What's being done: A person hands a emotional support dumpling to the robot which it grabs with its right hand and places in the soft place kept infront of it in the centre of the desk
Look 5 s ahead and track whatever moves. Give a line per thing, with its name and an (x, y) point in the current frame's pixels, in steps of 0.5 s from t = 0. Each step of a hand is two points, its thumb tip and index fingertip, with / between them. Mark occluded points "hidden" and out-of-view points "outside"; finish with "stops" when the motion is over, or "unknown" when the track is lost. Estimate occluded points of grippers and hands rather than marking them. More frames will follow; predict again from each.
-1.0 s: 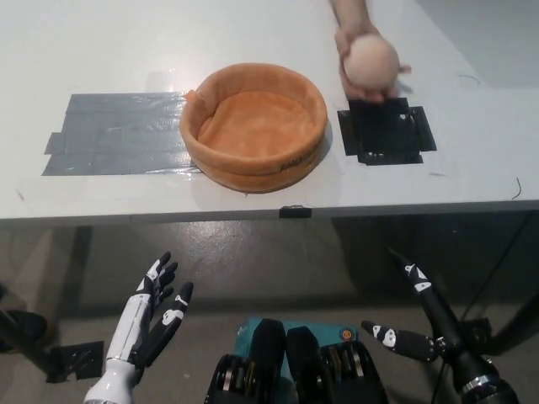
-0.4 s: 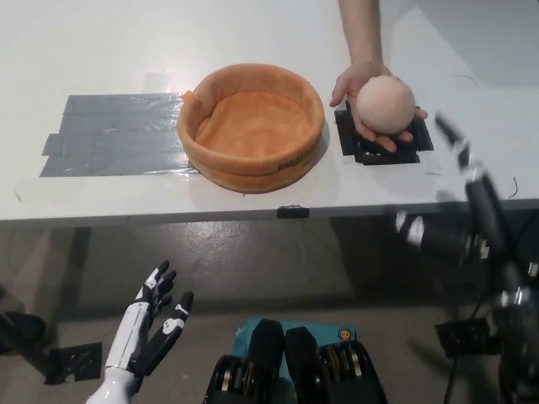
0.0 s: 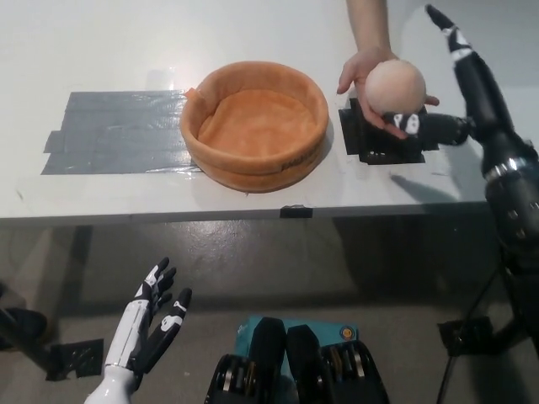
pale pink plush dumpling: (395, 88) (392, 74) (398, 65) (398, 62) (401, 58) (410, 41) (408, 7) (318, 9) (256, 77) (245, 116) (232, 130)
left white and black robot hand: (188, 290)/(166, 259) (189, 283)/(167, 250) (190, 272)/(168, 238) (190, 269)/(168, 236) (191, 264)/(169, 232) (190, 262)/(169, 230) (191, 262)/(170, 228) (189, 260)/(170, 227) (192, 260)/(171, 227) stops
right black robot hand: (385, 117)/(428, 8) (372, 113)/(399, 23) (370, 98)/(394, 12) (370, 99)/(396, 15) (380, 68)/(411, 24) (390, 39)/(425, 10) (398, 7)/(429, 1) (299, 1)/(332, 0) (233, 78)/(258, 43) (237, 128)/(255, 59) (239, 93)/(264, 10)
human hand: (339, 92)/(381, 128) (335, 77)/(376, 117) (343, 68)/(382, 114) (341, 63)/(380, 112) (341, 61)/(378, 111) (332, 13)/(363, 38) outside outside outside outside outside

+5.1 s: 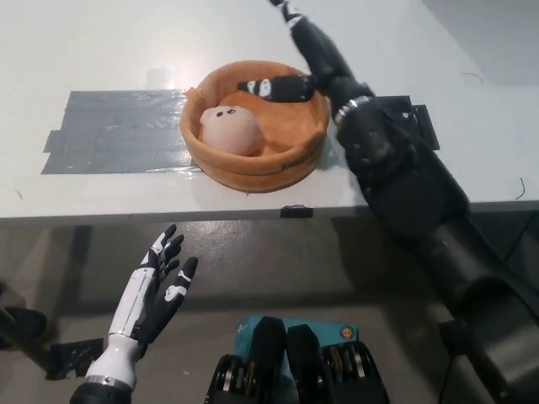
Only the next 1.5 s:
right black robot hand: (239, 86)/(266, 0) (288, 173)/(322, 75) (357, 267)/(408, 167) (368, 308)/(408, 231)

